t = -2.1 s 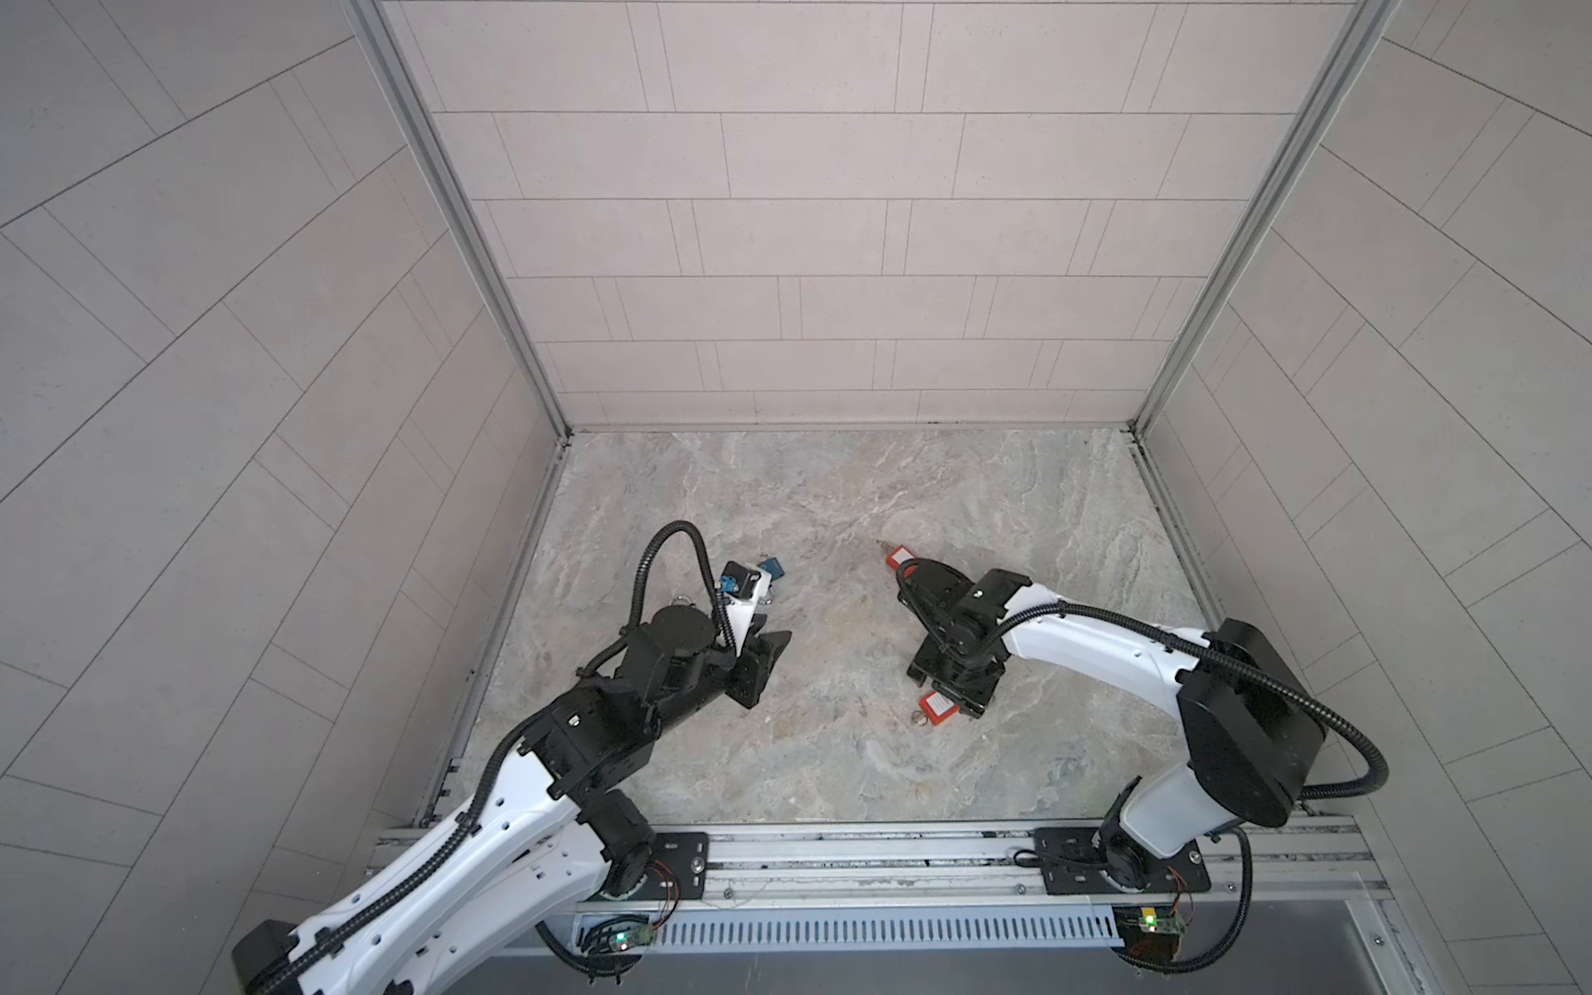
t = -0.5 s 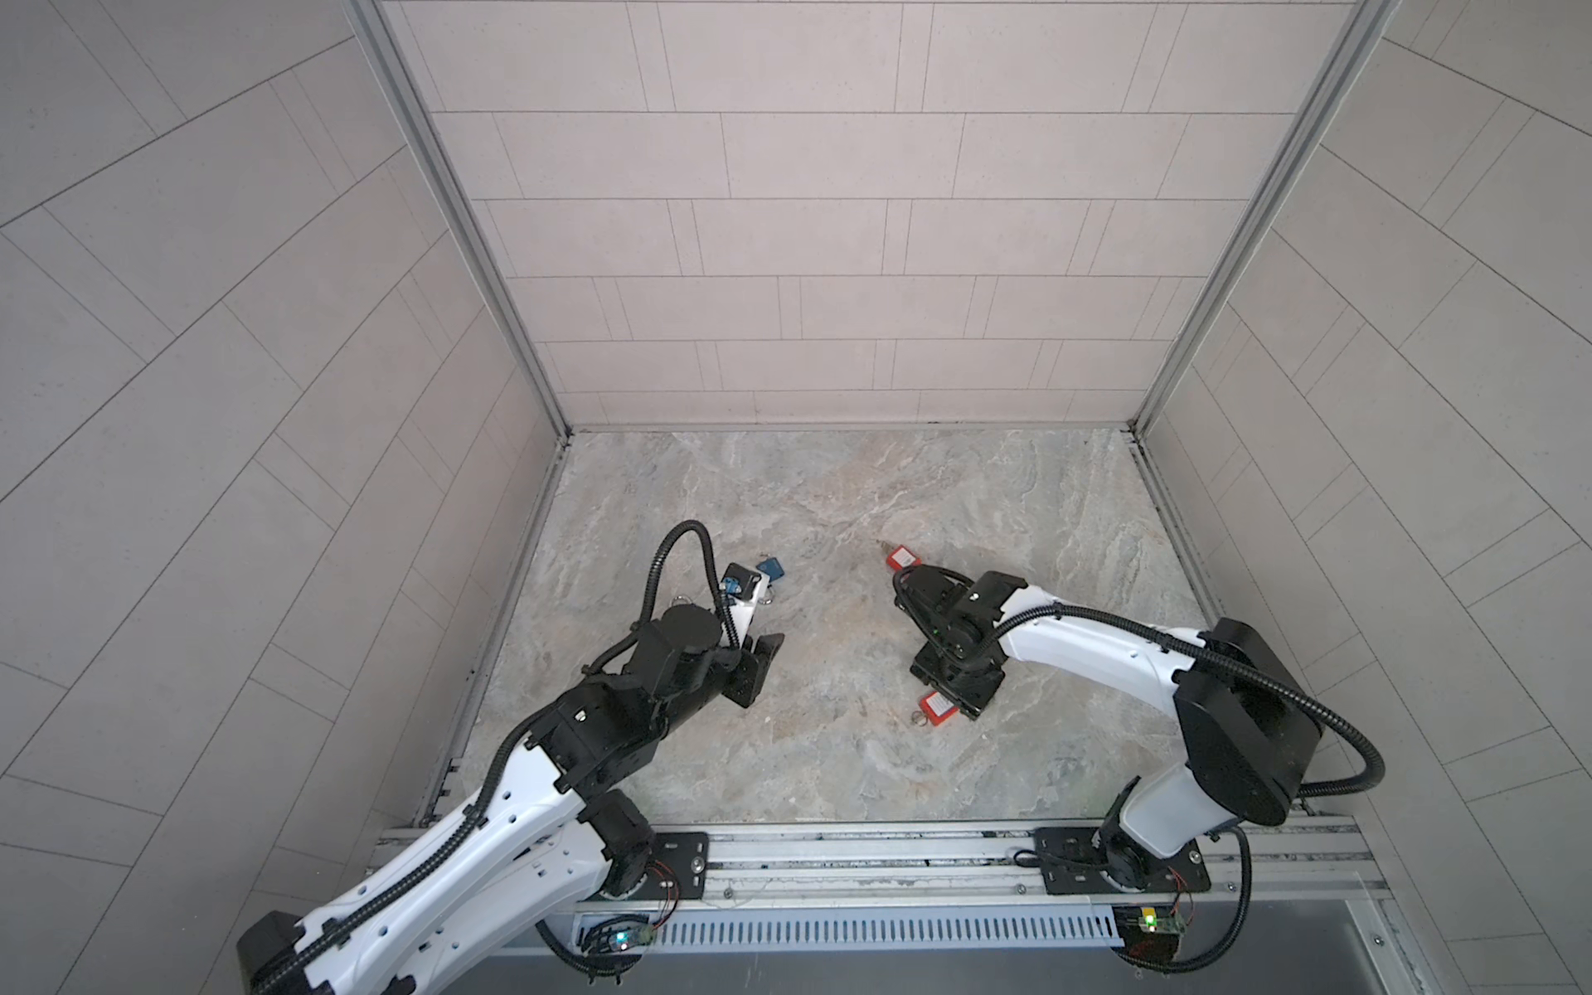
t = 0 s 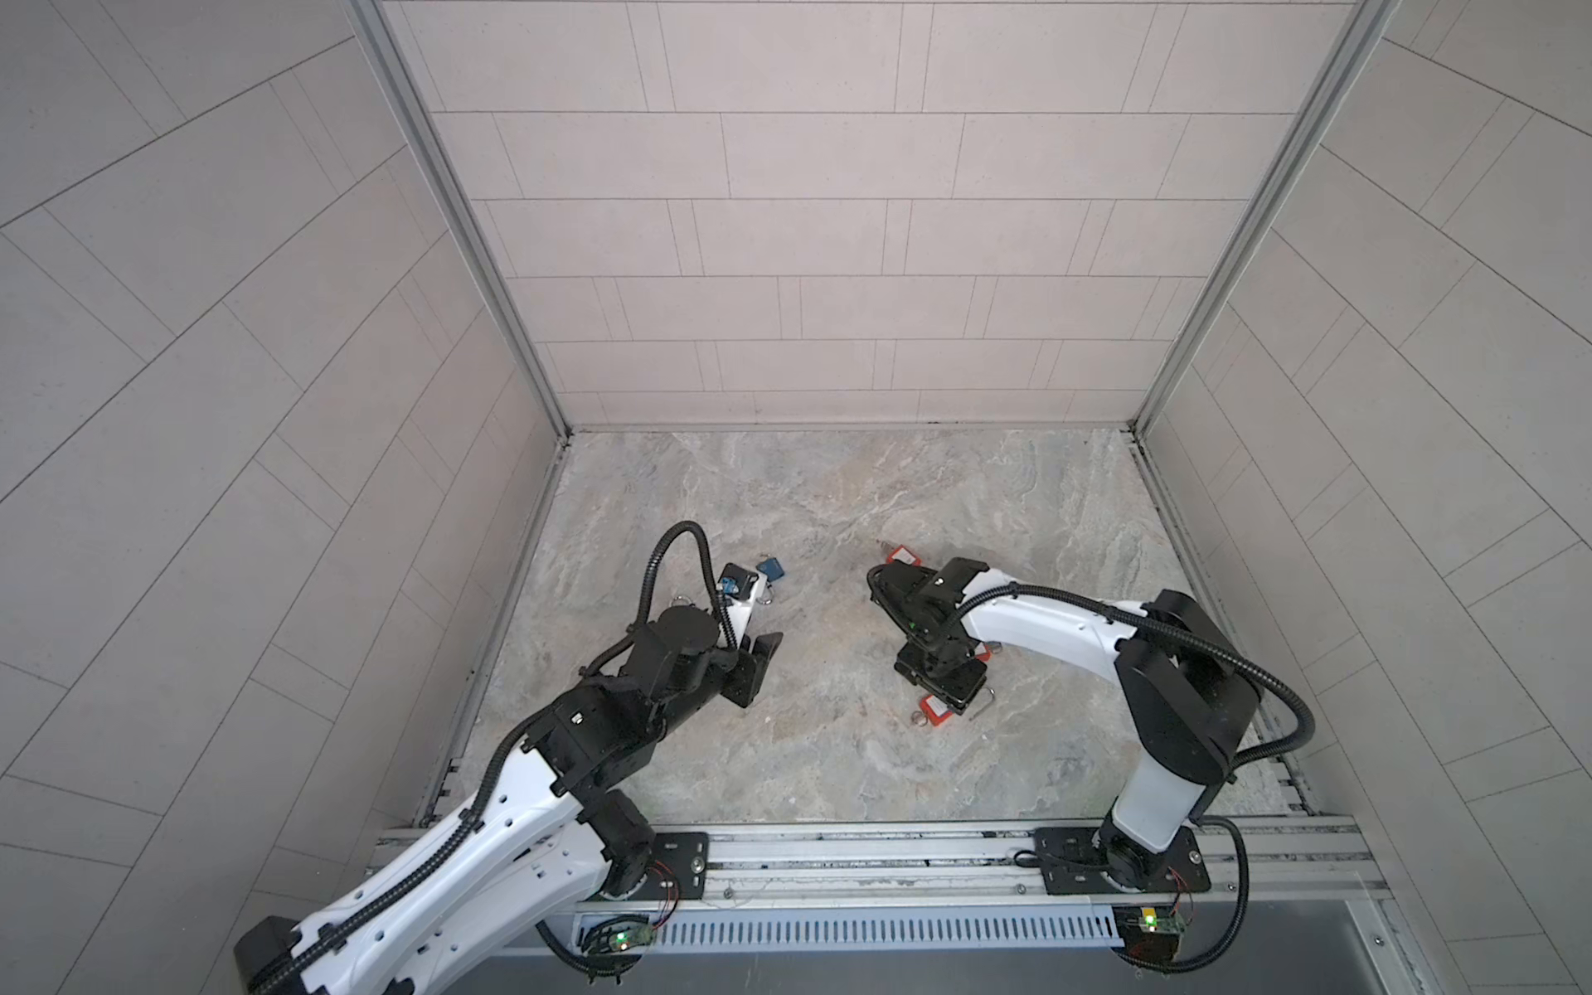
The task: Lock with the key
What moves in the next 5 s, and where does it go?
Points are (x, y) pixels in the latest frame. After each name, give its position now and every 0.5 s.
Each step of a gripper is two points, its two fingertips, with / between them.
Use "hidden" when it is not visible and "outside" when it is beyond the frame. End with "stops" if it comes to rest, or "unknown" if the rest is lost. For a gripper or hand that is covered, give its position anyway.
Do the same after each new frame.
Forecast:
red padlock with key: (940, 706) (940, 706) (940, 706) (940, 706) (943, 712) (928, 708) (880, 667) hidden hidden hidden hidden
left gripper: (781, 634)/(759, 619) (788, 621)/(765, 609) (795, 620)/(771, 608) (794, 627)/(770, 613) (788, 631)/(765, 616) (774, 627)/(750, 619) (730, 609)/(712, 614) (731, 611)/(716, 610) (741, 616)/(725, 613) stops
right gripper: (935, 689)/(960, 711) (949, 698)/(975, 720) (945, 703)/(972, 725) (935, 704)/(963, 726) (939, 708)/(966, 730) (922, 703)/(949, 716) (868, 672)/(895, 667) (865, 683)/(887, 688) stops

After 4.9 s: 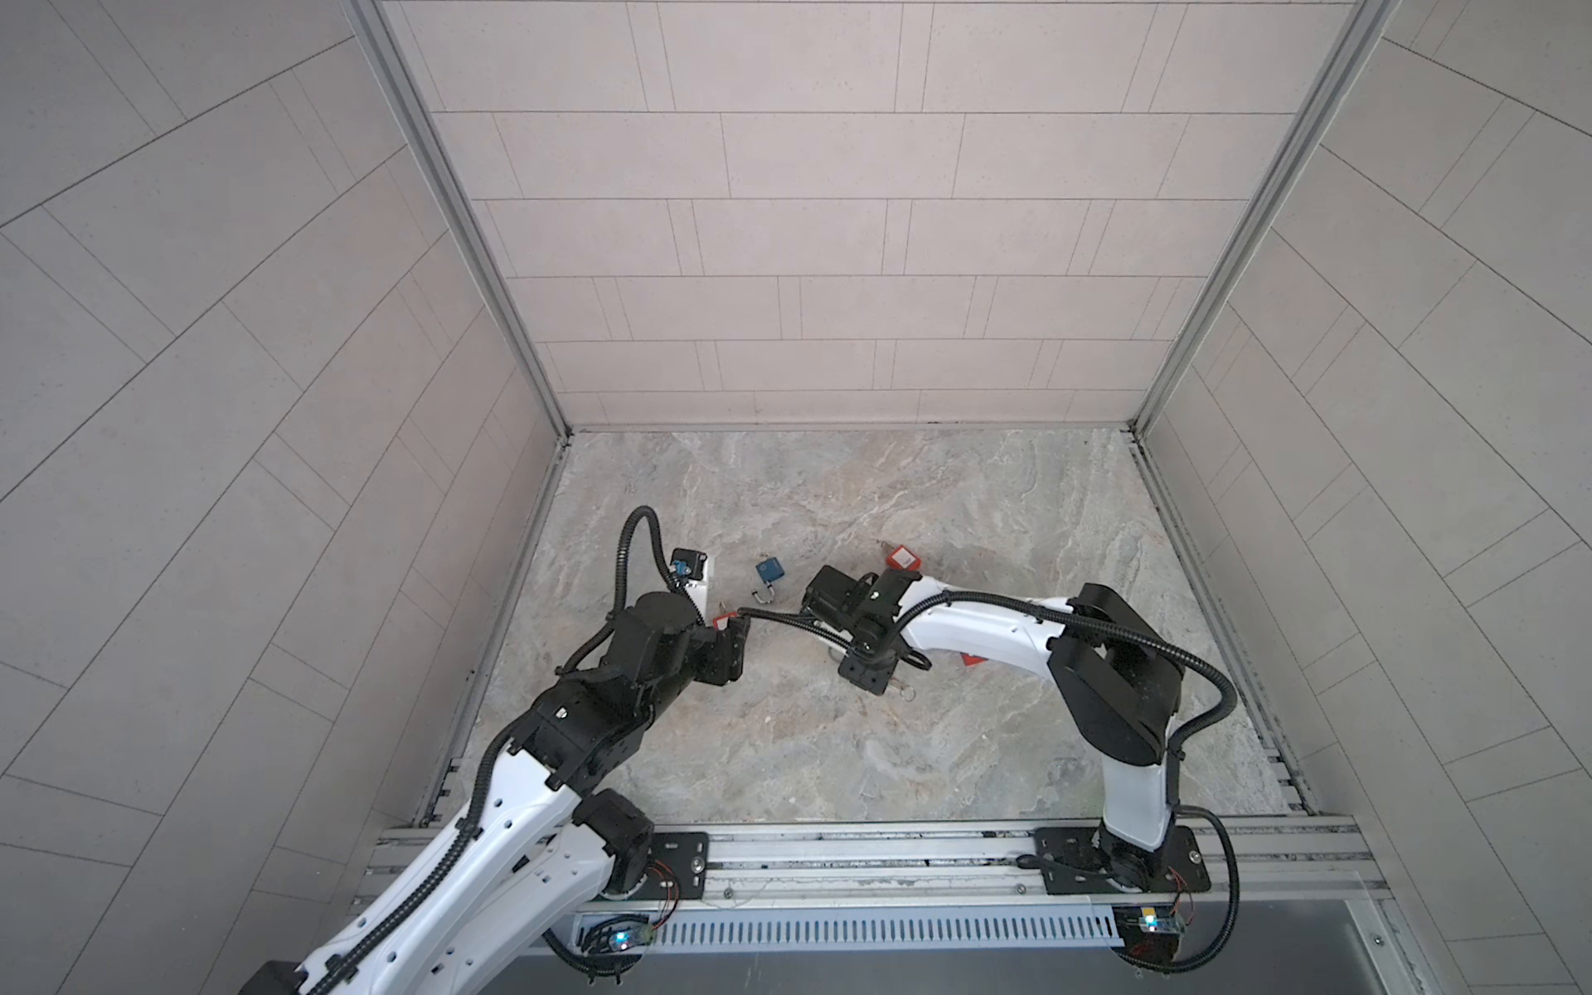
left gripper: (749, 619)/(731, 617) (749, 619)/(731, 617) (765, 629)/(743, 617) (791, 644)/(761, 617) (836, 664)/(821, 632) (854, 650)/(842, 625) (859, 644)/(848, 628) (864, 645)/(859, 633) stops
right gripper: (858, 682)/(881, 692) (861, 679)/(883, 689) (872, 656)/(889, 667) (891, 622)/(898, 639) (908, 637)/(913, 654) (907, 645)/(912, 663) (906, 650)/(911, 670) (909, 654)/(914, 674) (913, 652)/(918, 672) (912, 650)/(917, 672) (913, 629)/(914, 681)

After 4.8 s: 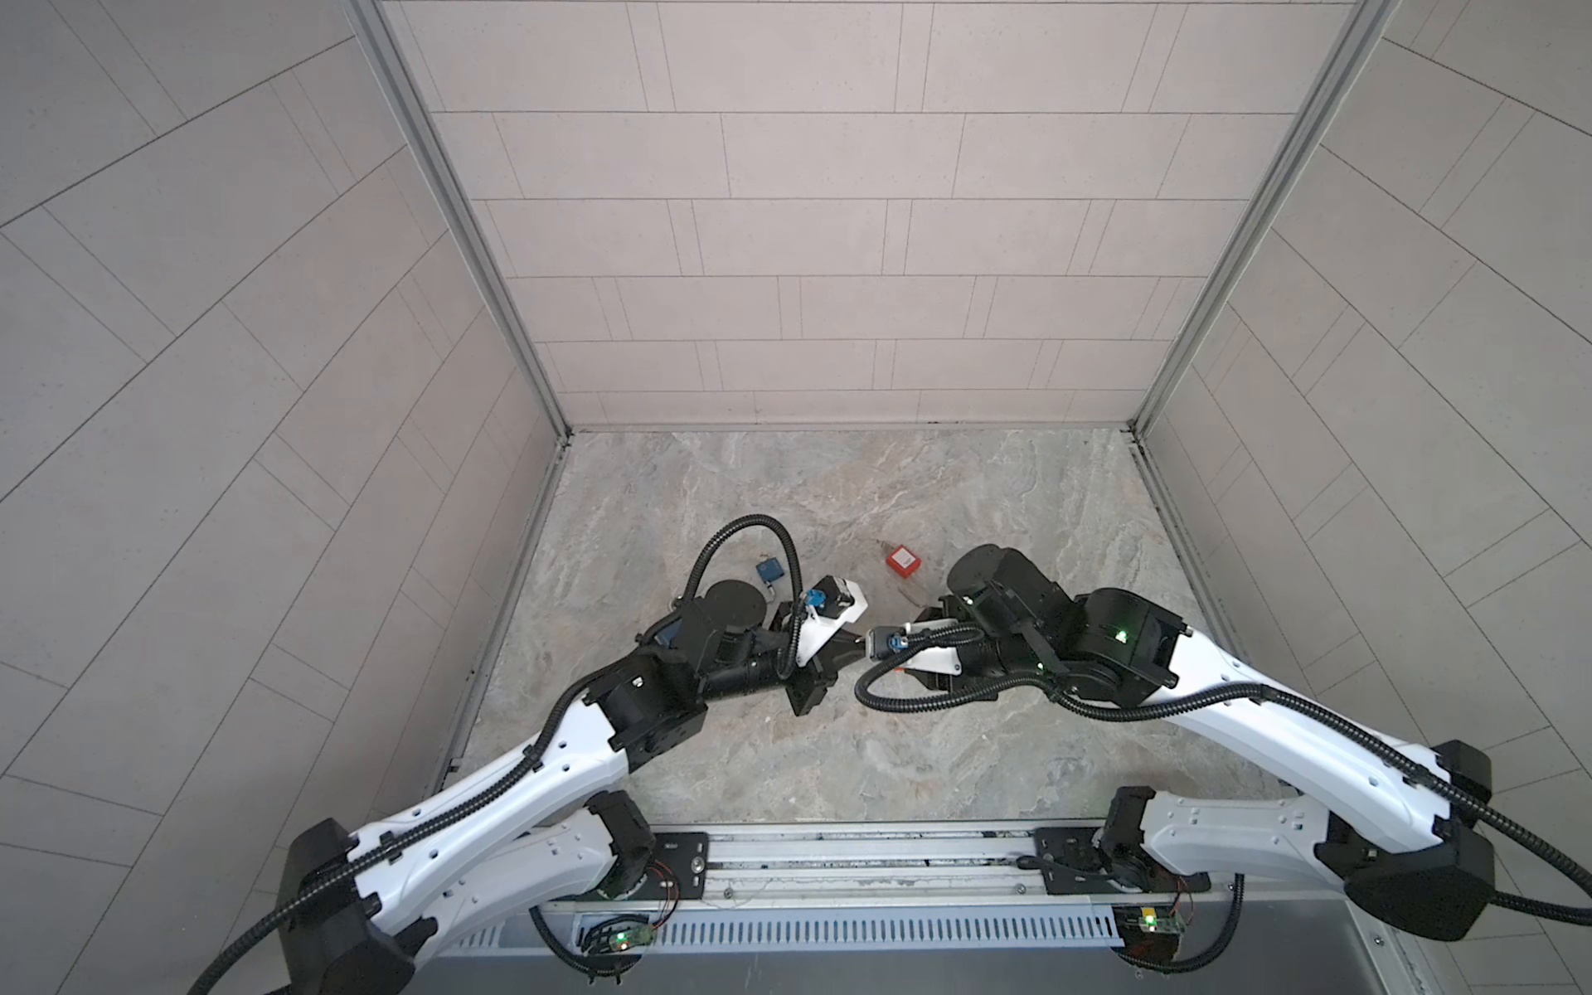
left gripper: (868, 649)/(863, 637) (878, 649)/(873, 639) (888, 659)/(883, 652) (891, 664)/(886, 654) (892, 668)/(887, 658) (893, 672)/(888, 663) (893, 678)/(888, 668) (893, 685)/(888, 675) (894, 681)/(889, 674) (898, 667)/(893, 660) (900, 658)/(898, 653)
right gripper: (910, 649)/(915, 672) (918, 599)/(913, 694) (930, 647)/(933, 677) (923, 652)/(928, 677) (926, 659)/(929, 684) (929, 666)/(930, 691) (933, 673)/(933, 699) (937, 680)/(937, 707) (931, 674)/(931, 698) (938, 658)/(939, 683) (959, 642)/(963, 669)

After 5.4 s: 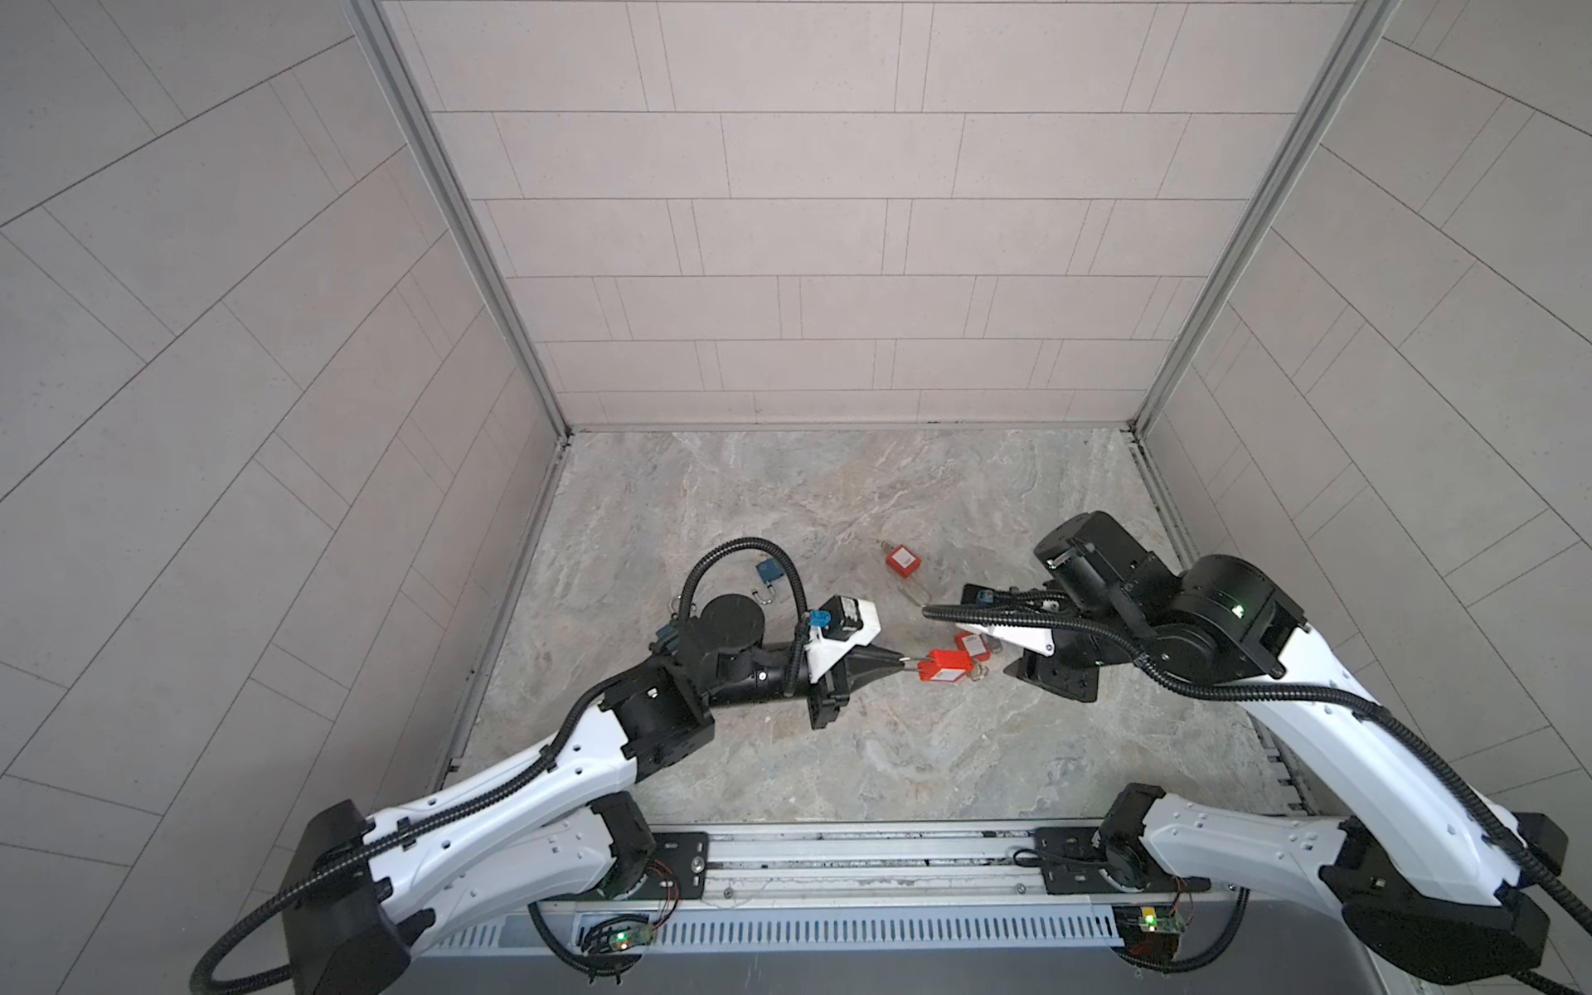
red padlock with key: (945, 664) (955, 668) (963, 672) (968, 671) (975, 670) (980, 669) (981, 665) (980, 666) (982, 677) stops
left gripper: (908, 664)/(908, 657) (916, 667)/(916, 659) (924, 669)/(924, 662) (928, 669)/(928, 662) (935, 668)/(935, 661) (940, 663)/(940, 655) (944, 658)/(944, 650) (945, 660)/(945, 652) (946, 671)/(946, 664) stops
right gripper: (1002, 634)/(1005, 669) (991, 650)/(991, 684) (984, 660)/(981, 696) (994, 660)/(990, 697) (998, 665)/(993, 701) (996, 663)/(989, 698) (994, 658)/(992, 689) (1003, 660)/(1004, 693) (1010, 669)/(1010, 701) stops

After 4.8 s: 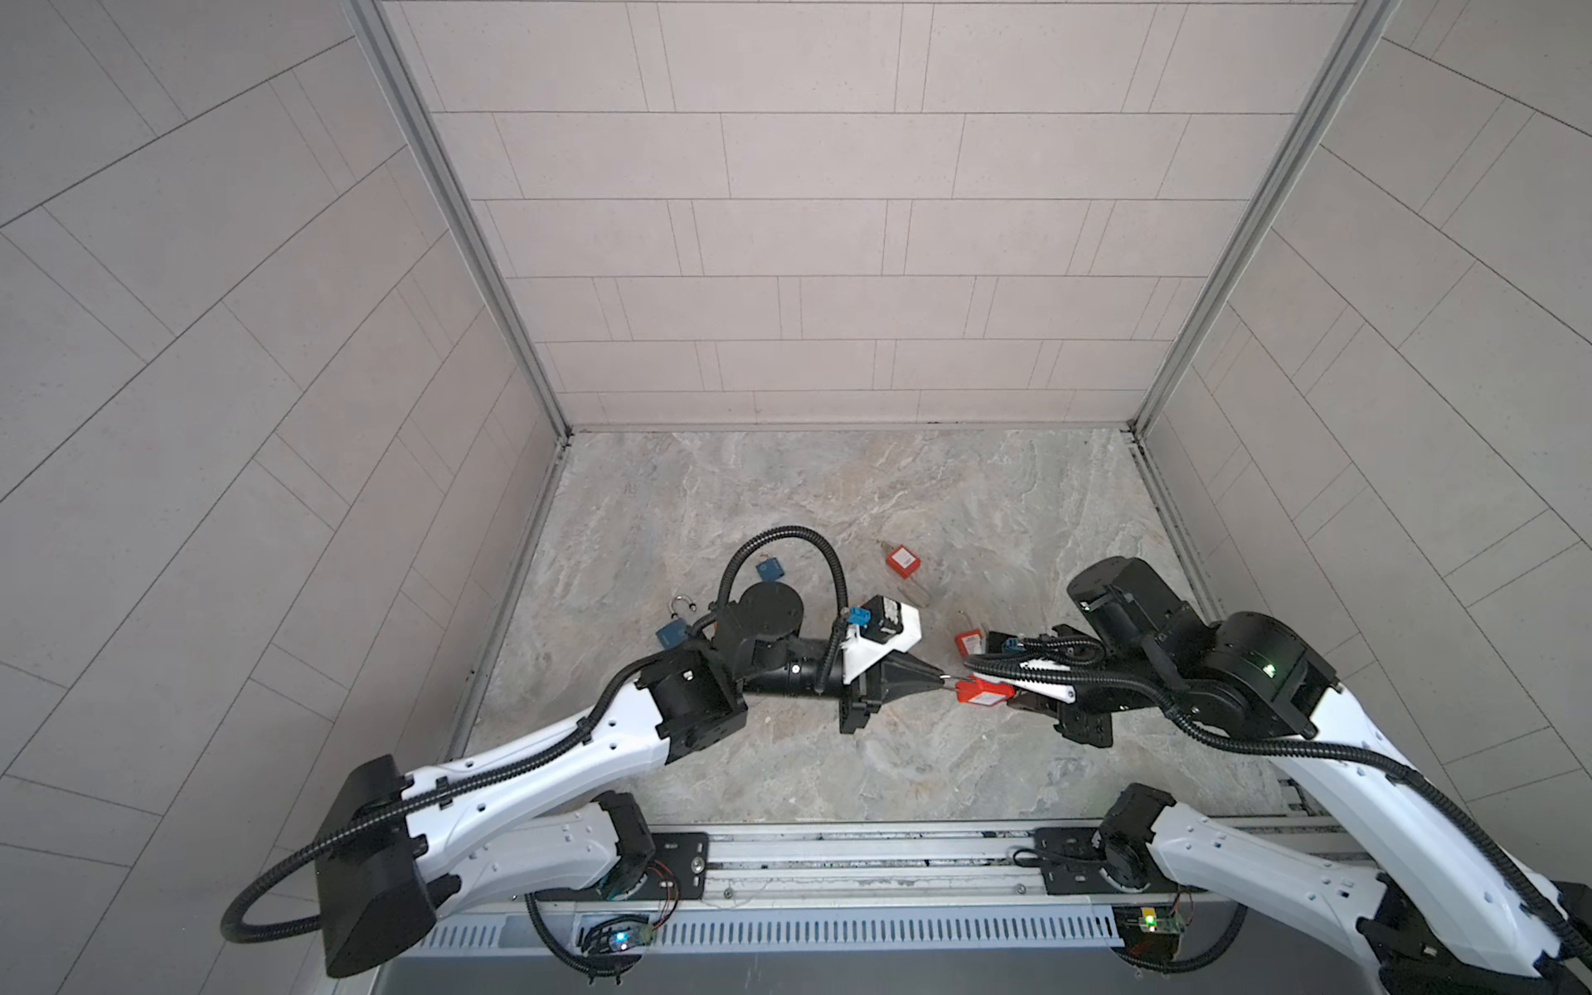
red padlock with key: (985, 689) (983, 672) (988, 677) (988, 683) (977, 681) (961, 669) (963, 657) (958, 637) (965, 642) (967, 658) (970, 673)
left gripper: (948, 682)/(948, 674) (950, 672)/(950, 664) (953, 674)/(953, 667) (954, 683)/(954, 675) (942, 682)/(942, 674) (924, 672)/(924, 664) (928, 659)/(928, 652) (920, 634)/(920, 627) (930, 634)/(930, 627) (936, 650)/(936, 642) (942, 666)/(942, 656)
right gripper: (1010, 677)/(1007, 704) (1007, 664)/(1007, 692) (1015, 667)/(1015, 694) (1012, 672)/(1012, 697) (1001, 669)/(1001, 695) (987, 660)/(988, 688) (985, 652)/(988, 682) (992, 649)/(995, 682) (1000, 649)/(1000, 682) (992, 658)/(990, 687) (984, 667)/(980, 693)

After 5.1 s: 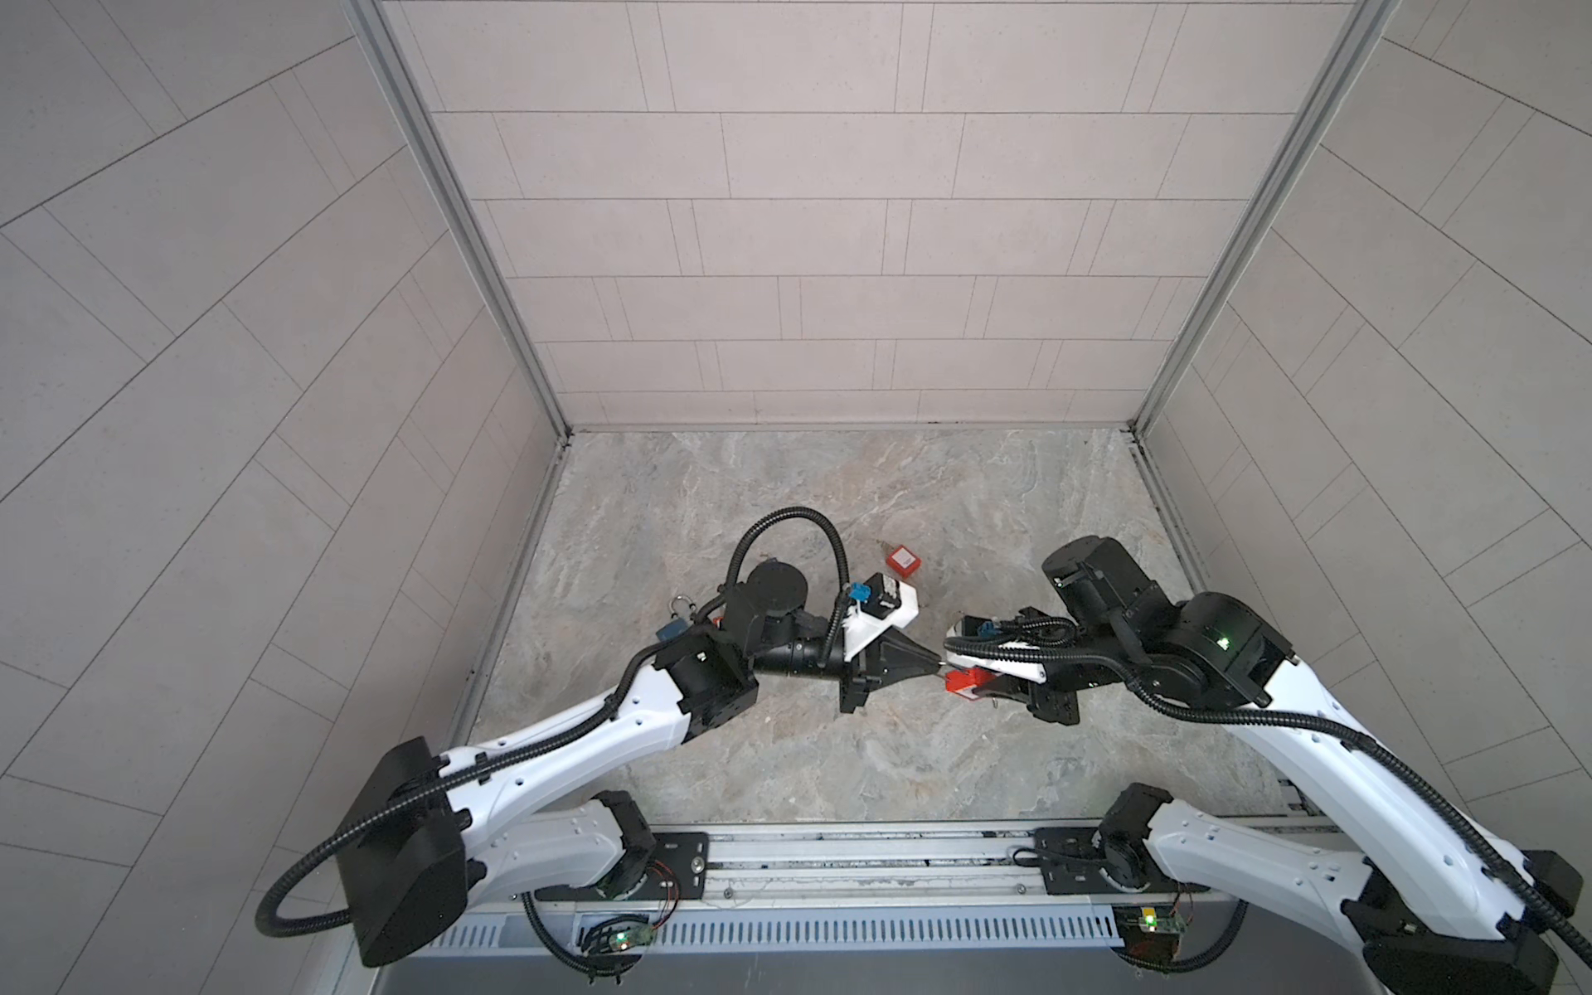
red padlock with key: (970, 677) (970, 675) (968, 672) (970, 675) (979, 680) (988, 684) (983, 688) (974, 690) (958, 684) (936, 665) (913, 647)
left gripper: (943, 669)/(943, 659) (943, 672)/(942, 659) (945, 682)/(940, 659) (947, 678)/(942, 660) (954, 675)/(952, 665) (960, 677)/(960, 667) (956, 681)/(956, 671) (948, 684)/(948, 674) (935, 678)/(935, 668) (917, 656)/(915, 646) (898, 634)/(895, 624)
right gripper: (983, 669)/(978, 694) (982, 668)/(977, 693) (980, 664)/(975, 692) (983, 665)/(978, 693) (996, 670)/(992, 700) (1012, 674)/(1010, 701) (1012, 676)/(1010, 701) (1010, 679)/(1009, 706) (1004, 674)/(1005, 701) (994, 655)/(997, 680) (985, 637)/(990, 659)

